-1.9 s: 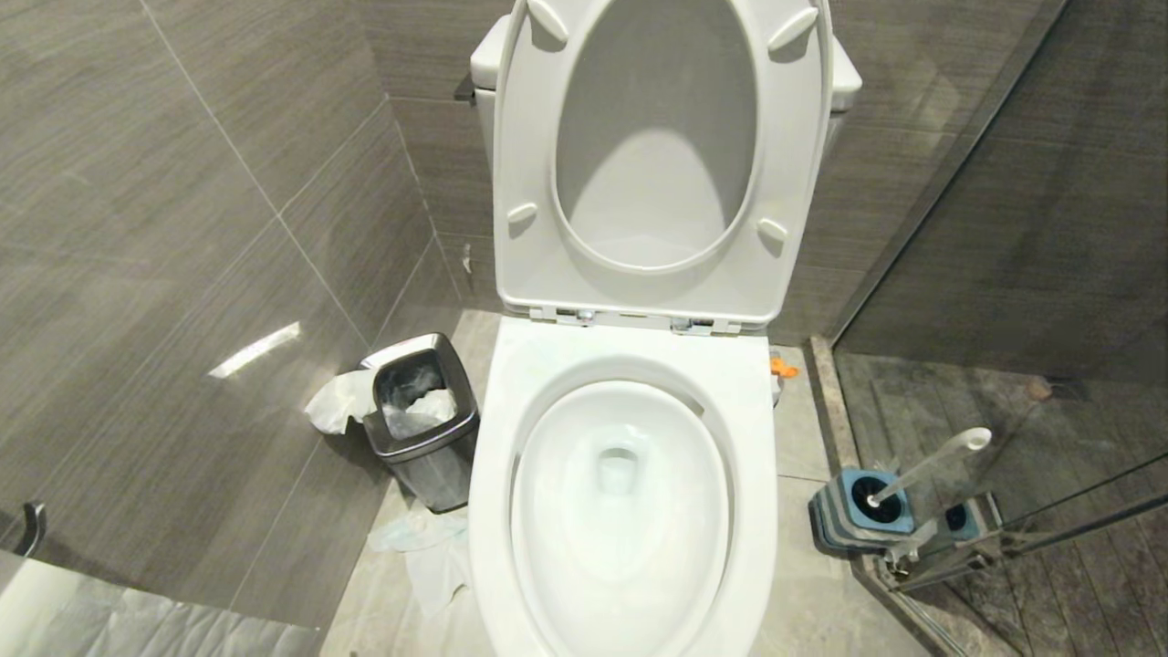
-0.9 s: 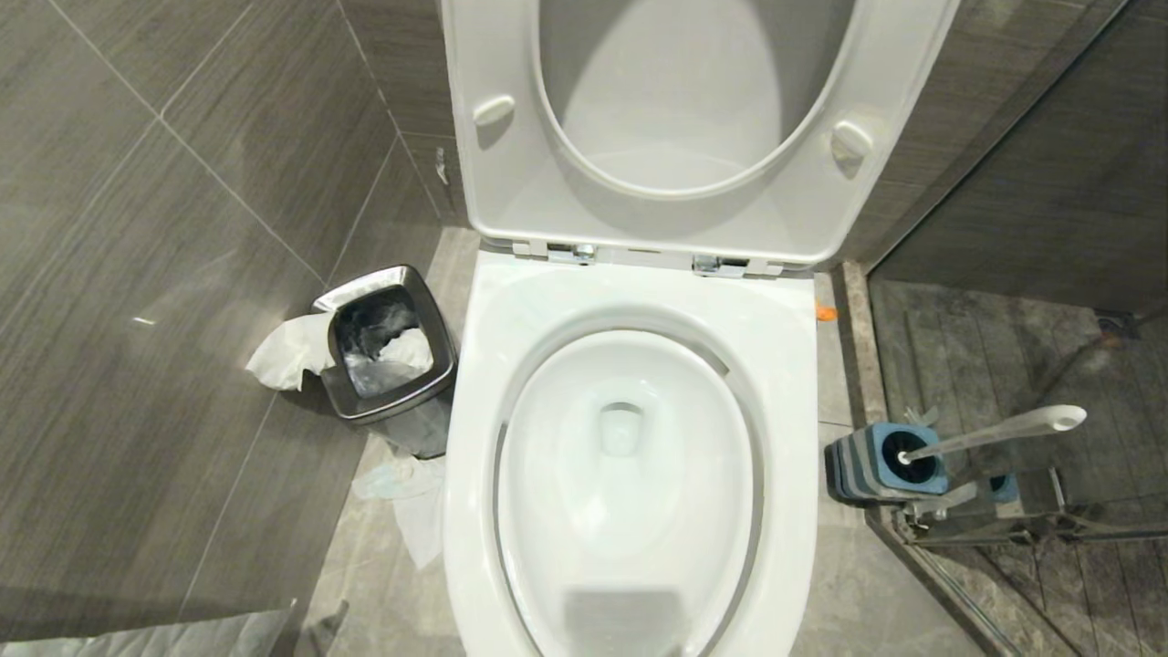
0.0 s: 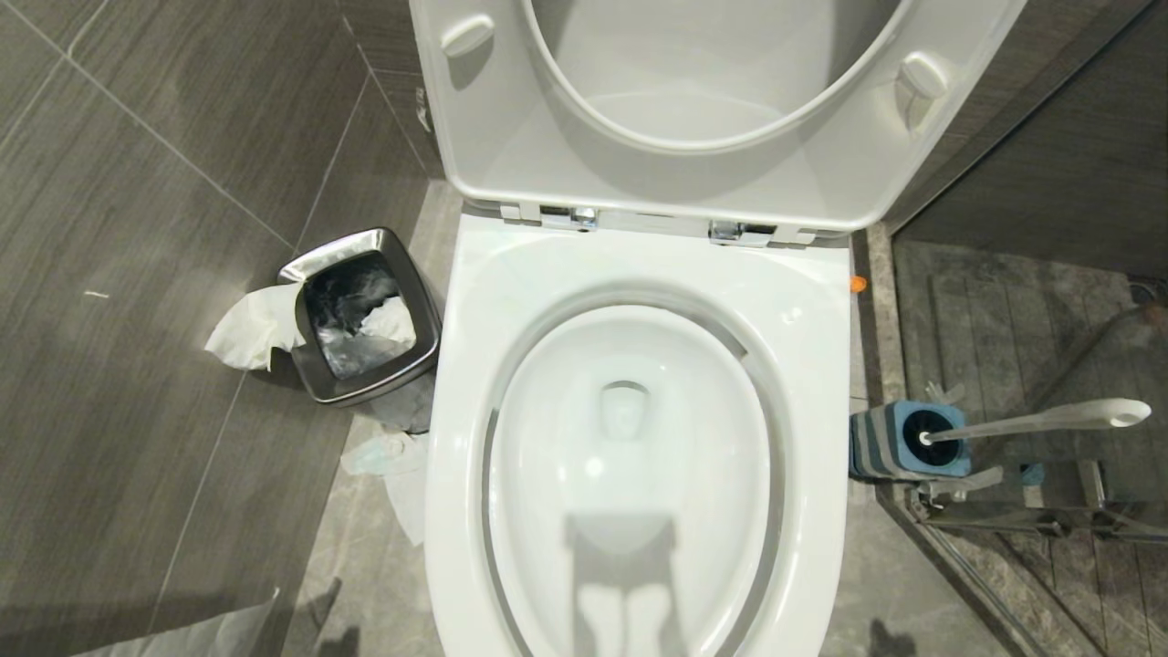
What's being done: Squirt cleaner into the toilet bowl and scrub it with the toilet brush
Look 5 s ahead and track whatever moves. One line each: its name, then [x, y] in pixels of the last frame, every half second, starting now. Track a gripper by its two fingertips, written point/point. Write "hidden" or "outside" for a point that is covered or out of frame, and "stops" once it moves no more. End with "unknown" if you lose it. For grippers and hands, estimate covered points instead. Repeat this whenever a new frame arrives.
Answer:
white cleaner bottle with orange cap: [816, 318] [838, 299] stops
robot's right gripper: outside outside outside outside outside [1008, 517]/[1010, 517] [946, 434]/[947, 434] [943, 443]/[944, 443] [937, 466]/[938, 466] [940, 480]/[942, 480] [912, 461]/[943, 459]

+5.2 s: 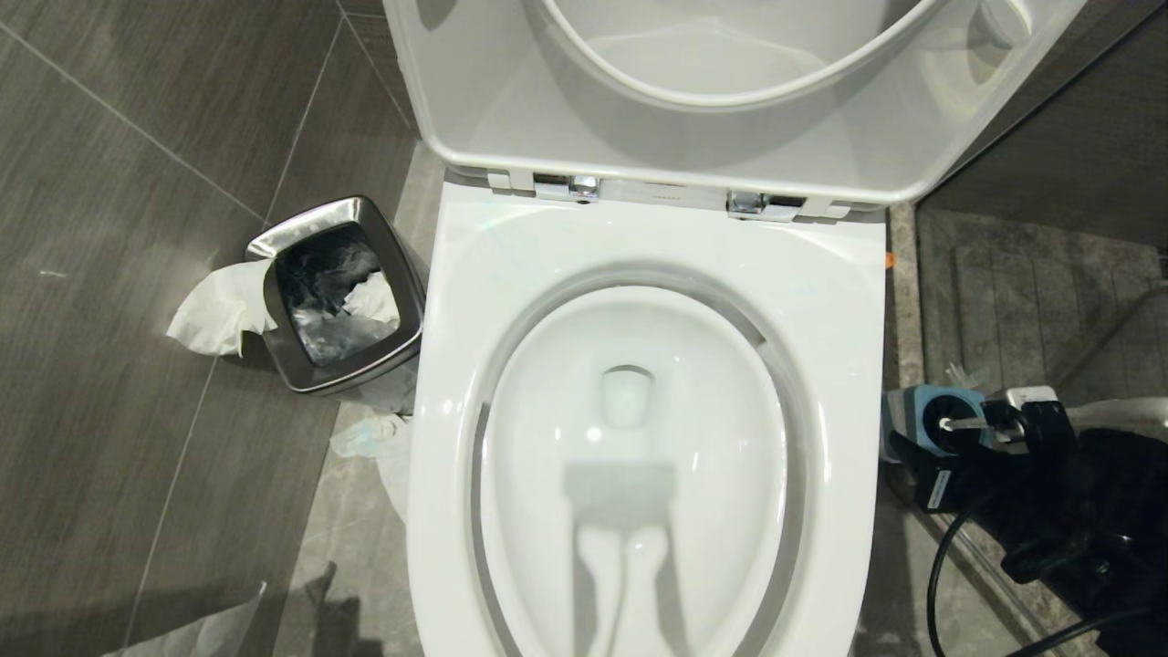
robot's right gripper: [893, 443]/[941, 441] [858, 399]/[924, 400] [830, 370]/[897, 371] [811, 353]/[876, 351] [794, 342]/[857, 334] [795, 326]/[859, 318] [790, 308]/[853, 300] [787, 297]/[850, 288] [787, 292]/[850, 284] [782, 283]/[845, 275] [782, 278]/[846, 271]

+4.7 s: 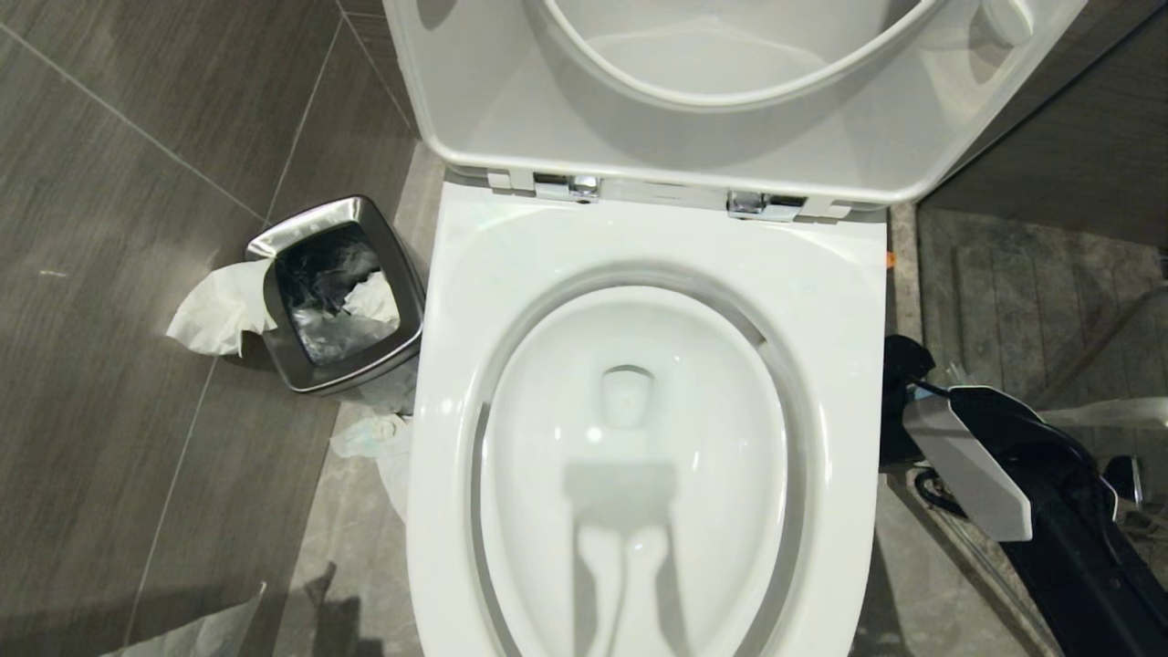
white cleaner bottle with orange cap: [840, 297] [840, 297] [840, 297] [843, 295] [854, 280] [883, 244] [918, 201] [977, 143] [1054, 103] [1131, 136] [1157, 218]
robot's right gripper: [781, 281]/[845, 274] [782, 280]/[846, 273] [793, 283]/[830, 279] [800, 280]/[833, 277] [819, 261]/[853, 258] [852, 206]/[891, 205] [890, 154]/[934, 152] [957, 94]/[1011, 91] [1086, 50]/[1155, 51] outside outside

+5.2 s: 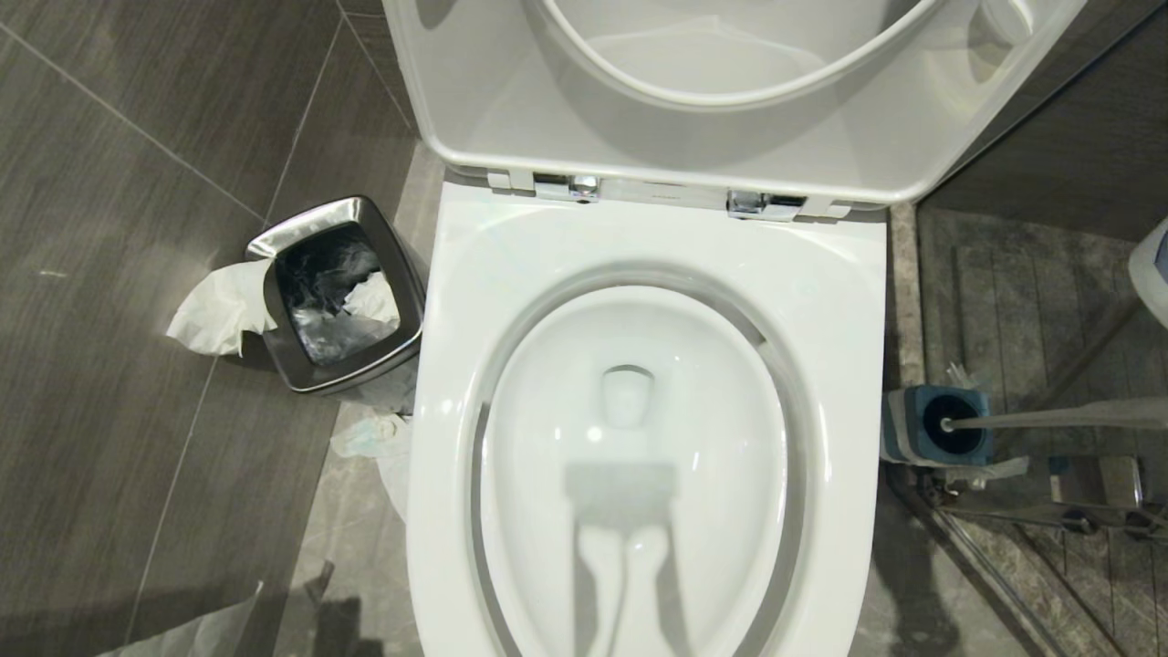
white cleaner bottle with orange cap: [1161, 256] [1156, 249] [1147, 198] [1083, 162] [1032, 138] [1039, 110] [1062, 77] [1068, 36] [1077, 33] [1063, 52] [1038, 63]
robot's right gripper: outside outside outside [1124, 125]/outside [1018, 141]/[1087, 64] [1056, 74]/outside [1069, 59]/outside outside outside [1076, 16]/outside [1039, 9]/outside

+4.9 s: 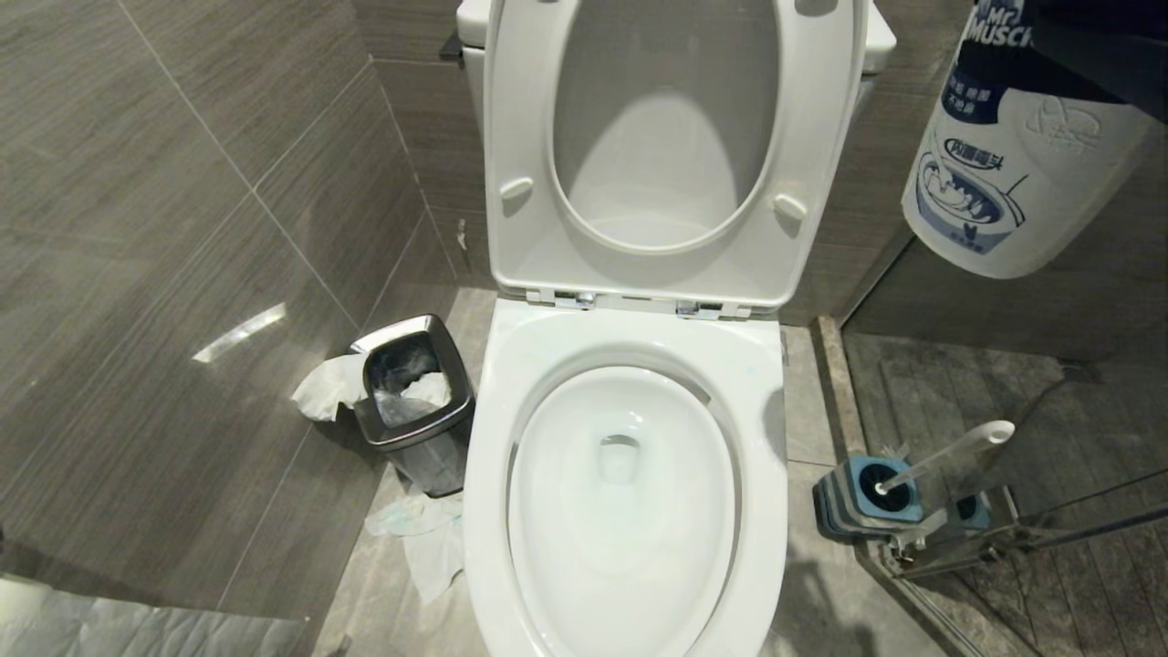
white cleaner bottle with orange cap: [1048, 58] [978, 96] [933, 106] [909, 92] [880, 171] [894, 194] [912, 197] [915, 192] [913, 185] [903, 178] [883, 169]
robot's right gripper: [1046, 14]/outside [939, 72]/[1030, 24] [876, 159]/[954, 103] [869, 134]/[941, 59] [849, 189]/[896, 110] [865, 220]/[894, 143] [866, 231]/[881, 157] [871, 228]/[875, 157] [865, 227]/[865, 158] [855, 220]/[856, 151] [837, 209]/[838, 140]

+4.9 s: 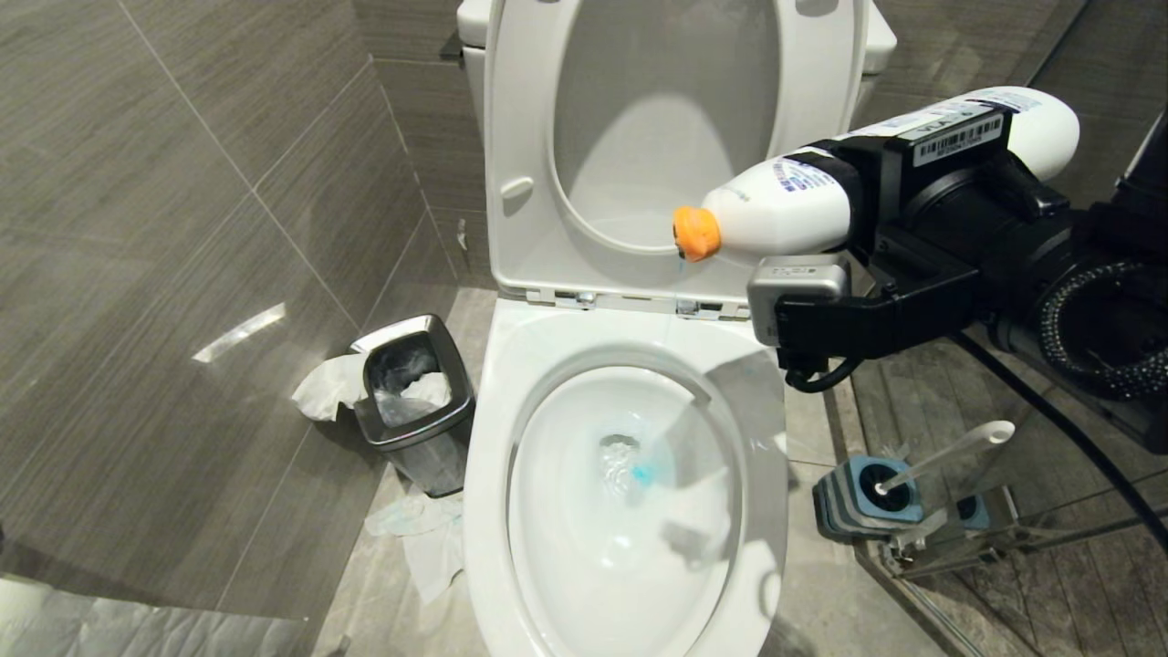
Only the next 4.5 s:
white cleaner bottle with orange cap: [891, 172] [871, 168] [868, 175] [864, 197] [850, 209] [838, 196] [843, 173] [909, 146] [1007, 139] [1097, 166]
robot's right gripper: [843, 213]/[844, 144] [821, 200]/[823, 131] [821, 203]/[830, 131] [825, 221]/[847, 148] [805, 240]/[847, 174] [771, 202]/[830, 150] [775, 203]/[837, 163] [842, 147]/[917, 120] [985, 138]/[1067, 118] [1118, 136]/outside

